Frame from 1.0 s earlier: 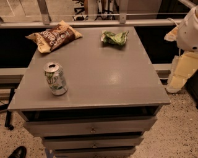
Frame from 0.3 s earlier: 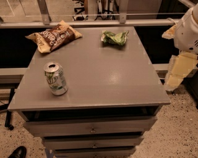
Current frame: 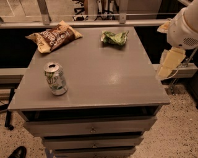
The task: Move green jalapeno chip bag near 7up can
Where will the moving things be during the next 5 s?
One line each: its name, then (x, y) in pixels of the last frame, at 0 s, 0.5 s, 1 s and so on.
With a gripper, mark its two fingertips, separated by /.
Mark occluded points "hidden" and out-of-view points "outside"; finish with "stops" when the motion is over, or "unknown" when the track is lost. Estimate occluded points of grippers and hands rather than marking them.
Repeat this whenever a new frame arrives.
green jalapeno chip bag: (115, 38) (115, 38) (115, 38) (115, 38) (115, 38) (114, 38) (111, 38) (110, 37) (110, 30) (111, 27) (109, 27)
robot gripper: (159, 79)/(158, 30) (145, 63)/(151, 21) (128, 50)/(141, 15) (116, 44)/(132, 16) (109, 44)/(125, 20) (107, 46)/(121, 26) (109, 45)/(113, 35) (109, 40)/(112, 35) (112, 31)/(114, 26) (114, 26)/(116, 22) (114, 26)/(114, 22)

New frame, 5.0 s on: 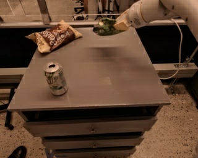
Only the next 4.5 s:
green jalapeno chip bag: (109, 27) (104, 34) (99, 42) (94, 53) (88, 65) (86, 69) (84, 73) stops
robot gripper: (114, 26)/(114, 22) (109, 33)/(110, 28) (105, 40)/(105, 35) (100, 53)/(100, 47) (95, 65)/(96, 59) (89, 73)/(91, 59) (82, 81)/(87, 59) (87, 85)/(98, 44) (97, 70)/(109, 27) (103, 55)/(115, 10)

